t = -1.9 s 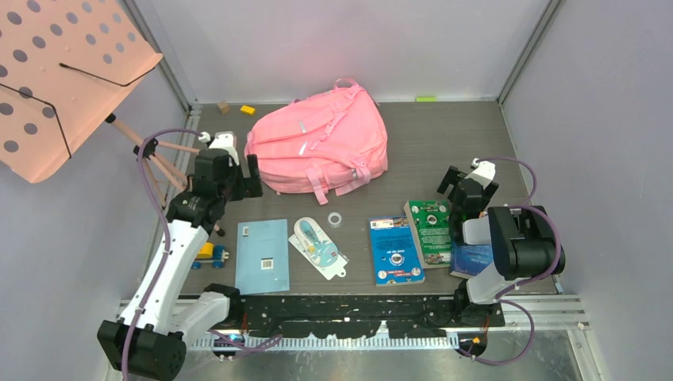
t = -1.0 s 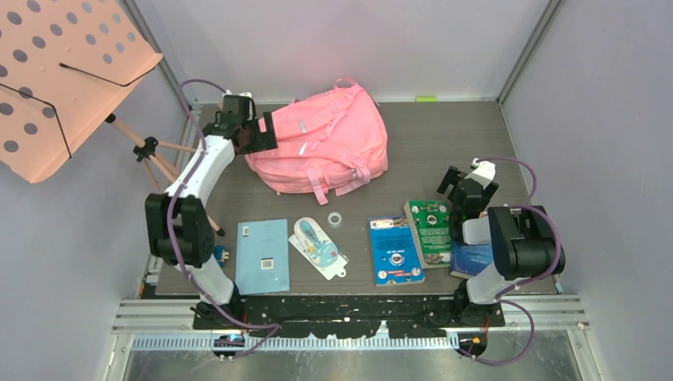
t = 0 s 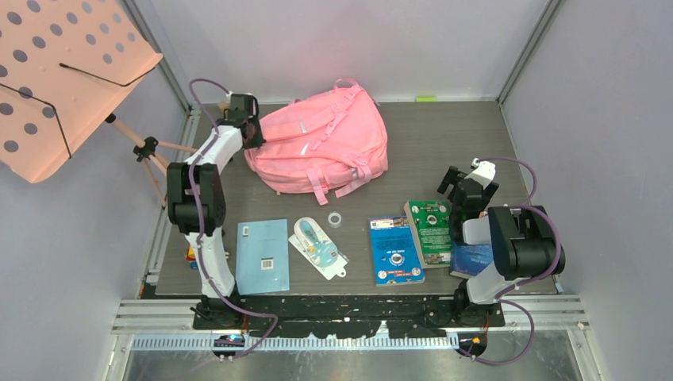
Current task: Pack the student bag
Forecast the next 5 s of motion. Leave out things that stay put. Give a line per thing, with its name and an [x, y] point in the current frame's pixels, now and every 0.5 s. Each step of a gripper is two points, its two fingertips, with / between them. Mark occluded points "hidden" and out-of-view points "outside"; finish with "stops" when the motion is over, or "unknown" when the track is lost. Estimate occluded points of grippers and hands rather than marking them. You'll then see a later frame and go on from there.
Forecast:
pink backpack: [319, 142] [327, 138] [338, 140] [339, 148] [340, 148] [350, 138] [369, 115] [360, 132] [352, 143] [350, 144] [342, 137]
robot's left gripper: [258, 144]/[259, 144] [261, 120]/[262, 120] [289, 112]/[290, 112] [303, 121]/[303, 121] [304, 123]/[304, 124] [280, 115]/[307, 125] [264, 123]/[296, 142] [278, 112]/[307, 129] [285, 119]/[305, 132] [300, 131]/[301, 132] [299, 130]/[299, 130]
robot's right gripper: [451, 178]/[478, 189] [466, 160]/[493, 177] [425, 140]/[454, 143] [341, 190]/[364, 167] [325, 193]/[350, 171] [354, 150]/[355, 149] [397, 111]/[399, 110] [393, 119]/[395, 117] [393, 126]/[395, 125] [394, 125]/[396, 124] [379, 84]/[381, 83]

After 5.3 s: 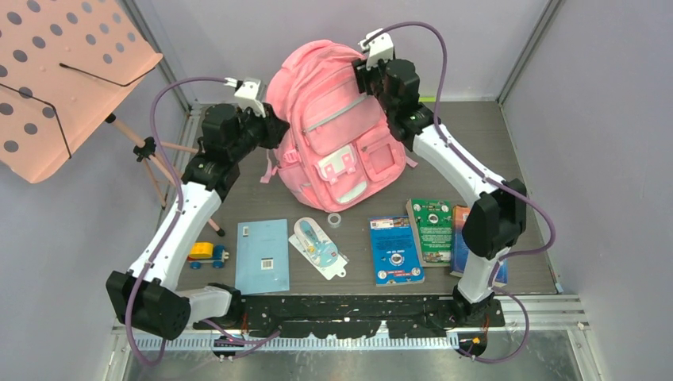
pink backpack: [334, 127] [316, 137] [314, 137] [314, 137] [329, 136] [368, 136] [404, 137] [408, 136] [408, 136] [405, 140] [391, 152]
robot's left gripper: [284, 122]/[289, 123] [261, 158]/[289, 156] [266, 170]/[294, 169] [242, 177]/[274, 178] [243, 179]/[275, 181] [277, 183]/[304, 192] [286, 186]/[314, 193] [270, 171]/[299, 177] [267, 177]/[296, 182] [274, 180]/[301, 186] [294, 205]/[316, 209]
robot's right gripper: [359, 68]/[377, 60] [401, 81]/[436, 87] [365, 132]/[387, 149] [324, 152]/[341, 171] [340, 149]/[340, 150] [428, 147]/[430, 148] [436, 134]/[462, 148] [369, 169]/[395, 160] [374, 175]/[388, 164] [374, 165]/[374, 165] [358, 196]/[358, 196]

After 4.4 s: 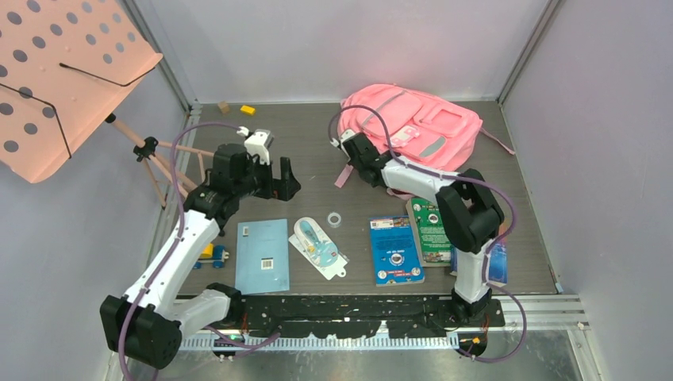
pink backpack: [408, 138] [393, 150] [378, 162] [371, 167] [370, 168] [369, 168] [369, 168] [369, 168] [369, 167] [360, 158] [351, 148]
robot's left gripper: [272, 179]/[300, 185] [285, 198]/[309, 202] [315, 208]/[334, 213] [323, 200]/[338, 204] [329, 201]/[340, 204] [335, 199]/[341, 200] [335, 199]/[336, 199] [318, 194]/[321, 194] [297, 184]/[299, 184] [287, 189]/[289, 189] [297, 196]/[299, 196]
robot's right gripper: [377, 167]/[377, 167] [358, 189]/[358, 189] [357, 197]/[357, 197] [354, 198]/[354, 198] [353, 196]/[353, 196] [353, 196]/[353, 196] [353, 195]/[354, 194] [357, 192]/[357, 192] [359, 189]/[359, 189] [368, 185]/[368, 185] [380, 168]/[397, 159]

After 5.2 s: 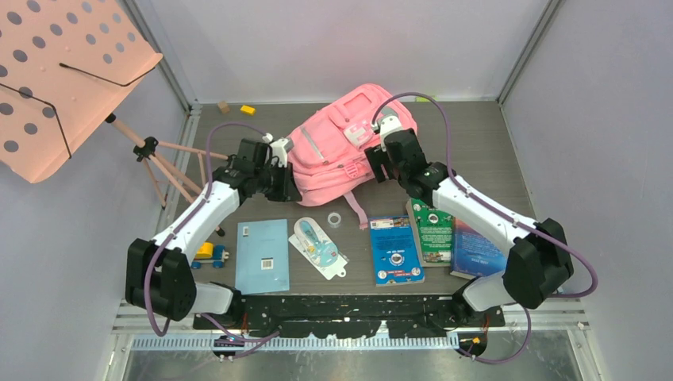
pink backpack: [348, 145] [348, 148] [348, 152] [348, 155] [347, 155] [353, 157] [360, 162] [362, 165] stops
robot's left gripper: [299, 197]/[301, 198] [298, 203]/[299, 203] [298, 203]/[299, 203] [297, 203]/[298, 203] [295, 201]/[297, 201] [284, 196]/[286, 196] [275, 181]/[277, 180] [284, 181]/[285, 181] [286, 182]/[287, 181] [286, 182]/[287, 181] [281, 179]/[283, 179]
robot's right gripper: [380, 166]/[406, 154] [337, 184]/[360, 162] [315, 210]/[330, 191] [316, 208]/[326, 194] [322, 193]/[322, 193] [338, 197]/[338, 197] [357, 197]/[357, 197] [349, 205]/[368, 186] [304, 196]/[327, 177] [297, 204]/[313, 190] [303, 190]/[303, 190]

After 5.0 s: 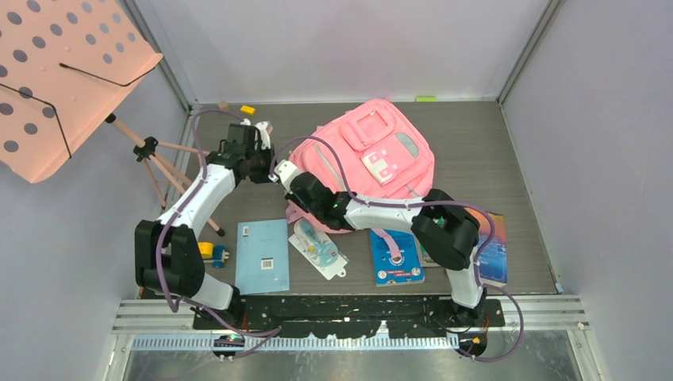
robot's left gripper: [280, 178]/[282, 178] [279, 170]/[281, 170] [287, 165]/[289, 165] [293, 165]/[294, 164] [283, 165]/[292, 164] [265, 169]/[288, 175] [280, 177]/[303, 188] [286, 187]/[309, 202] [286, 188]/[309, 203] [290, 191]/[312, 207] [294, 194]/[315, 212]
robot's right gripper: [303, 189]/[303, 189] [315, 186]/[315, 185] [335, 192]/[335, 191] [343, 189]/[343, 188] [342, 190]/[342, 190] [338, 206]/[338, 205] [340, 198]/[365, 182] [391, 204]/[417, 214] [386, 216]/[409, 231] [378, 219]/[393, 228] [385, 203]/[385, 203]

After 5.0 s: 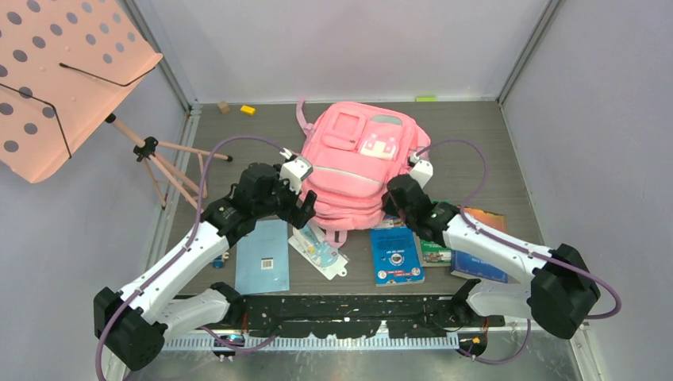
pink backpack: [361, 164] [342, 172] [324, 180] [319, 182] [319, 182] [319, 182] [319, 184] [319, 184] [319, 184] [319, 184] [320, 178]
robot's left gripper: [294, 194]/[316, 212] [297, 196]/[315, 212] [305, 203]/[323, 222] [317, 218]/[333, 236] [315, 221]/[329, 237] [315, 223]/[328, 238] [317, 225]/[330, 240] [311, 215]/[322, 225] [317, 225]/[327, 235] [323, 232]/[324, 233] [316, 177]/[317, 178]
robot's right gripper: [384, 198]/[385, 198] [364, 190]/[364, 190] [362, 187]/[376, 187] [366, 199]/[390, 206] [345, 222]/[367, 230] [355, 230]/[357, 231] [354, 234]/[355, 234] [354, 234]/[355, 234] [354, 234]/[354, 235] [354, 235]/[355, 236] [361, 228]/[362, 228]

